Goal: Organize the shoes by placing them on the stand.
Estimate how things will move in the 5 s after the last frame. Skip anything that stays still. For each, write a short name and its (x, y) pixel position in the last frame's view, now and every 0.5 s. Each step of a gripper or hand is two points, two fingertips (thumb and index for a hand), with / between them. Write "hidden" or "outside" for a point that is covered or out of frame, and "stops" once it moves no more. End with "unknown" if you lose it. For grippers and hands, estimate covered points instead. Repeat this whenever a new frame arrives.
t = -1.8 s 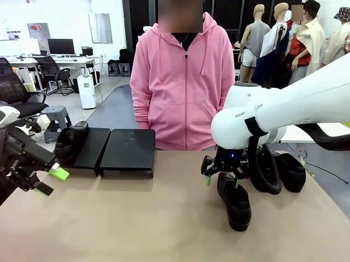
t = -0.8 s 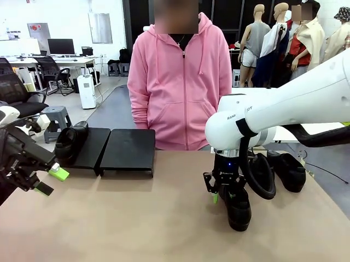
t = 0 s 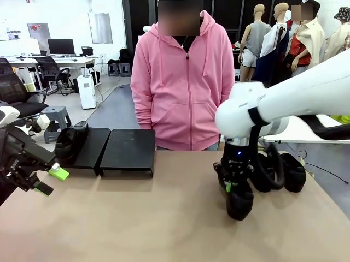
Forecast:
black leather shoe: (236, 192) (259, 181) (220, 176) (177, 174) (157, 198) (156, 208) (154, 218) stops
hand on the right: outside (220, 154)/(223, 160) (224, 154)/(227, 160) (227, 154)/(230, 160) (226, 154)/(229, 160) (227, 156)/(230, 161) (231, 157)/(233, 162) stops
robot's right gripper: (229, 192)/(228, 192) (250, 175)/(249, 175) (250, 179)/(248, 178) (170, 173)/(169, 173) (149, 201)/(148, 201) (151, 213)/(149, 213) (153, 207)/(142, 210) (166, 188)/(140, 191) (258, 160)/(228, 157) (316, 177)/(300, 167) (317, 182)/(301, 170)

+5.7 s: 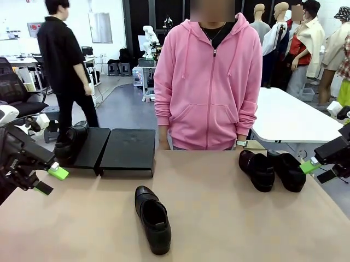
robot's left gripper: (65, 177)/(51, 192) (69, 181)/(51, 195) (76, 183)/(53, 197) (76, 183)/(53, 197) (100, 186)/(71, 198) (155, 210)/(120, 218) (154, 205)/(122, 212) (155, 215)/(124, 221) (151, 219)/(130, 223) (144, 221)/(139, 222) (141, 220)/(140, 220)

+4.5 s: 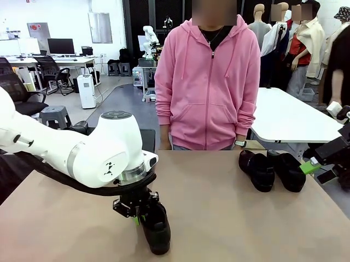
black leather shoe: (153, 220) (151, 223) (124, 204) (113, 199) (102, 179) (90, 136) (96, 132) (93, 136) (92, 138) (91, 141) (90, 144)
robot's left gripper: (144, 221)/(139, 222) (141, 220)/(140, 220) (106, 199)/(104, 199) (100, 198)/(99, 198) (93, 182)/(92, 181) (75, 130)/(74, 130) (83, 133)/(82, 133) (81, 136)/(80, 136) (86, 134)/(76, 134) (89, 128)/(65, 126) (81, 154)/(54, 158)

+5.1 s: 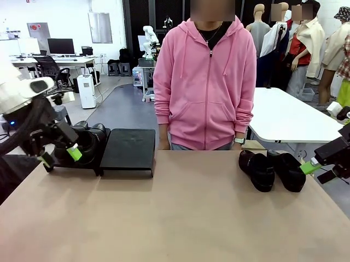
hand on the left: (169, 150)/(166, 156) (169, 150)/(166, 156) (166, 150)/(163, 156) (163, 150)/(160, 156) (161, 150)/(158, 155) (160, 150)/(157, 155) stops
robot's left gripper: (79, 158)/(53, 165) (89, 152)/(72, 171) stops
robot's right gripper: (319, 181)/(303, 170) (319, 181)/(303, 170) (319, 181)/(303, 170) (319, 181)/(303, 170) (318, 180)/(302, 170) (296, 158)/(271, 159) (298, 159)/(272, 159) (289, 157)/(266, 156) (278, 161)/(256, 159) (275, 166)/(259, 164) (270, 169)/(265, 169)

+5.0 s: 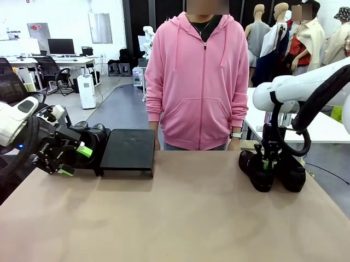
black leather shoe: (257, 170) (258, 166) (265, 165) (271, 176) (239, 176) (181, 187) (166, 205) (162, 211) stops
robot's right gripper: (270, 169)/(265, 169) (269, 167)/(268, 167) (280, 159)/(279, 159) (288, 176)/(287, 176) (260, 176)/(259, 176) (188, 190)/(187, 190) (176, 213)/(175, 213) (174, 212)/(168, 211) (197, 191)/(178, 187) (281, 169)/(259, 157) (327, 188)/(313, 168)

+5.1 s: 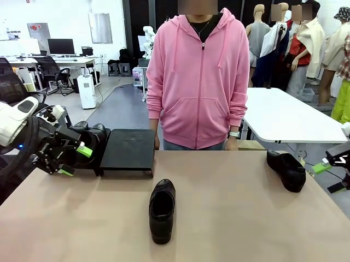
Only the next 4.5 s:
robot's left gripper: (90, 154)/(74, 172) (90, 154)/(74, 172) (90, 154)/(74, 172) (114, 163)/(91, 177) (184, 190)/(153, 193) (185, 190)/(156, 188) (183, 204)/(154, 202) (182, 211)/(160, 210) (177, 211)/(168, 210) (173, 210)/(172, 210)

